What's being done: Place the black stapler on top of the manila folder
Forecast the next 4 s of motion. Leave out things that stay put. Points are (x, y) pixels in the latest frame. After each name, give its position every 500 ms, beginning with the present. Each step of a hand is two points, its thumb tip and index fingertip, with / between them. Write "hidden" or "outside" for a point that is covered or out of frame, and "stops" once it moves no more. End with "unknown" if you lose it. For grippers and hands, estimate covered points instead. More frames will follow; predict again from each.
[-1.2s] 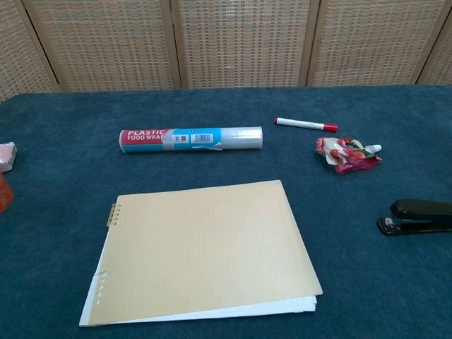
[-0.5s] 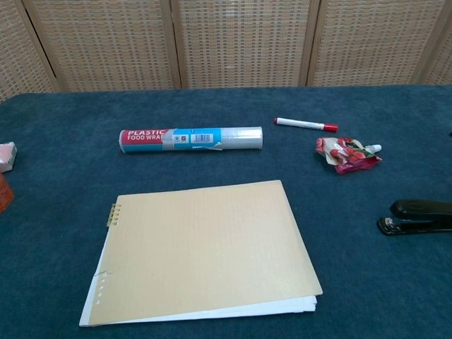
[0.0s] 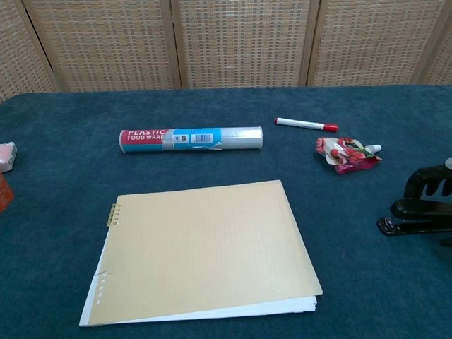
black stapler: (423, 217) (423, 216) (423, 211) (369, 181) (274, 188) (221, 214) (205, 236) stops
five-fingered robot hand: (442, 243)/(409, 200) (413, 236)/(396, 212) (410, 229)/(396, 207) (360, 199)/(343, 176) (266, 207)/(245, 179) (219, 234)/(178, 190) (213, 256)/(143, 192) (308, 180)/(230, 120) outside

